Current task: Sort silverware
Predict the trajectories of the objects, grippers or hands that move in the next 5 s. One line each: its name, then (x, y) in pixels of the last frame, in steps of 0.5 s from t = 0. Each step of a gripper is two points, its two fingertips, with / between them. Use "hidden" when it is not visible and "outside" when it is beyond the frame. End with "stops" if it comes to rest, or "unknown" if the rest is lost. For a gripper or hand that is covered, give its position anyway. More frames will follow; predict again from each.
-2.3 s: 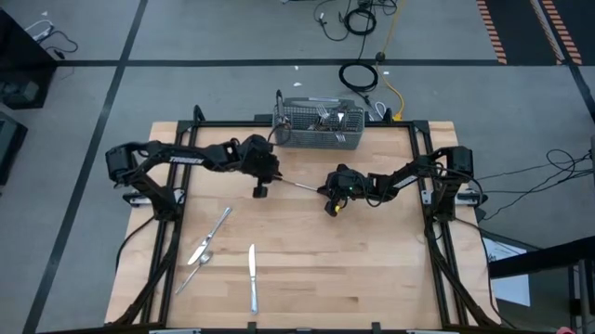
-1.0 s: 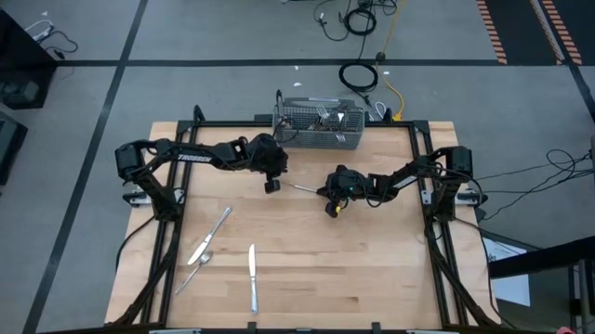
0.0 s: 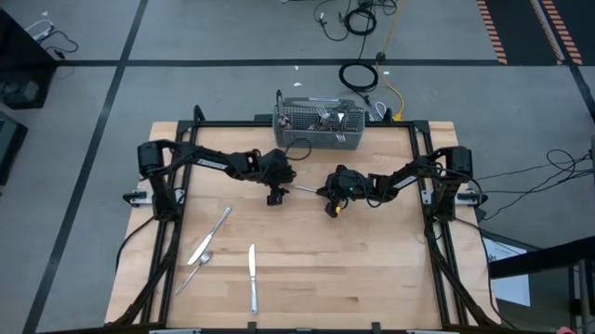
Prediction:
silver table knife: (300, 187) (301, 165) (302, 142) (302, 119) (315, 112) (319, 115) (321, 117) (321, 118) (320, 119) (319, 118) (324, 100)
robot's left gripper: (289, 177)/(289, 190) (288, 183)/(288, 184) (285, 175)/(285, 175) (297, 132)/(297, 132) (306, 125)/(306, 125) (311, 130)/(311, 130) (311, 130)/(311, 131) (313, 134)/(313, 135) (313, 135)/(313, 135) (312, 132)/(312, 132) (302, 114)/(307, 122)
robot's right gripper: (317, 192)/(317, 192) (316, 190)/(316, 190) (316, 182)/(317, 177) (335, 146)/(341, 138) (337, 123)/(341, 113) (323, 124)/(325, 112) (323, 120)/(324, 108) (323, 119)/(324, 108) (315, 118)/(315, 113) (309, 115)/(309, 115) (318, 89)/(318, 89)

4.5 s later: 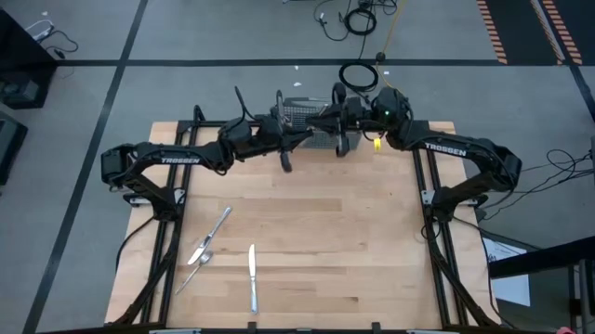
silver table knife: (319, 118) (324, 100) (326, 90) (297, 82) (286, 97) (286, 104) (286, 108) stops
silver table knife: (210, 236) (210, 236) (210, 236) (210, 236) (210, 236) (210, 236) (210, 236) (210, 236) (210, 236) (210, 236) (235, 233)
robot's left gripper: (312, 132)/(312, 132) (302, 114)/(307, 122) (259, 87)/(265, 97) (236, 86)/(242, 96) (237, 88)/(244, 98) (237, 88)/(244, 99) (243, 120)/(248, 130) (232, 184)/(239, 190) (218, 208)/(227, 212) (211, 224)/(219, 227) (229, 217)/(230, 217)
robot's right gripper: (309, 115)/(309, 115) (318, 89)/(318, 89) (320, 81)/(320, 81) (288, 76)/(288, 76) (277, 94)/(277, 93) (276, 101)/(277, 98) (291, 78)/(294, 66) (329, 74)/(333, 60) (332, 82)/(335, 68) stops

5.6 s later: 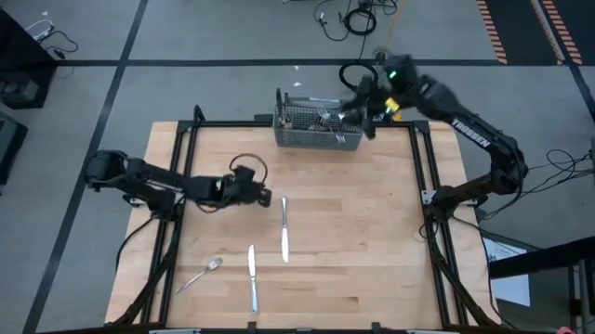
silver table knife: (285, 229) (285, 229) (285, 229) (287, 231) hidden (311, 201) stops
robot's left gripper: (265, 183)/(265, 183) (282, 182)/(283, 183) (279, 204)/(279, 204) (282, 227)/(282, 227) (306, 215)/(306, 215) (304, 197)/(304, 197) (292, 212)/(292, 212) (289, 213)/(289, 213) (291, 213)/(291, 213) (290, 221)/(290, 221) (290, 222)/(290, 222)
robot's right gripper: (339, 115)/(340, 105) (314, 190)/(315, 181) (306, 196)/(309, 188) (305, 197)/(309, 189) (306, 203)/(309, 195) (326, 191)/(331, 182) (330, 189)/(336, 180) (331, 184)/(337, 175) (331, 182)/(337, 173) (338, 177)/(345, 170) (334, 167)/(343, 163)

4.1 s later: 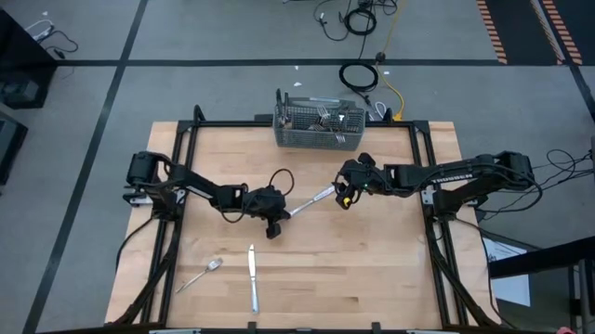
robot's left gripper: (291, 215)/(291, 215) (290, 221)/(290, 221) (290, 222)/(290, 222) (287, 227)/(287, 227) (287, 228)/(287, 228) (287, 228)/(287, 228) (287, 227)/(287, 227) (291, 221)/(291, 222) (295, 191)/(296, 192) (286, 222)/(287, 224) (286, 217)/(293, 224)
robot's right gripper: (331, 182)/(337, 173) (343, 174)/(351, 168) (329, 176)/(336, 170) (329, 195)/(326, 183) (329, 202)/(325, 192) (326, 200)/(321, 190) (329, 203)/(327, 198) (329, 199)/(329, 198) (327, 198)/(327, 198) (323, 195)/(323, 195) (317, 190)/(317, 190)

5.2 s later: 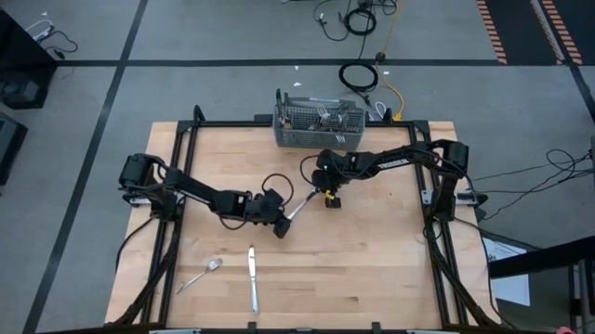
robot's left gripper: (284, 212)/(292, 220) (285, 209)/(293, 217) (286, 209)/(295, 218) (277, 199)/(286, 208) (283, 202)/(292, 211) (286, 210)/(287, 211) (285, 207)/(285, 207) (287, 203)/(287, 203) (276, 208)/(279, 213) (276, 202)/(283, 214) (278, 206)/(285, 218)
robot's right gripper: (317, 190)/(317, 190) (316, 190)/(316, 190) (314, 191)/(314, 191) (314, 190)/(314, 190) (314, 190)/(314, 190) (314, 189)/(314, 189) (310, 170)/(310, 170) (317, 164)/(317, 157) (319, 173)/(318, 161) stops

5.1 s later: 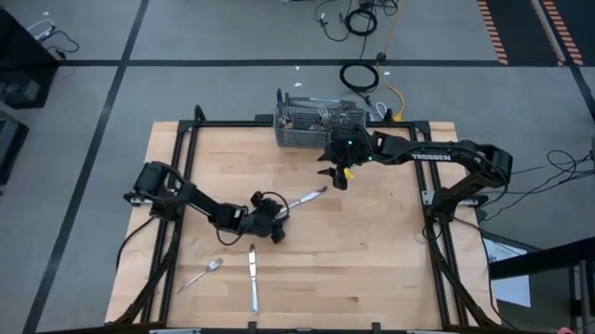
robot's left gripper: (278, 208)/(284, 218) (286, 215)/(288, 217) (282, 215)/(282, 215) (281, 215)/(281, 215) (282, 216)/(282, 216) (284, 221)/(284, 221) (286, 224)/(286, 225) (286, 222)/(286, 222) (290, 225)/(290, 225) stops
robot's right gripper: (316, 171)/(316, 160) (315, 170)/(315, 159) (316, 173)/(315, 162) (314, 193)/(313, 191) (318, 199)/(312, 188) (314, 194)/(311, 188) (312, 186)/(312, 186) (304, 190)/(304, 190) (312, 192)/(310, 182) (306, 185)/(312, 180) (307, 189)/(315, 187)

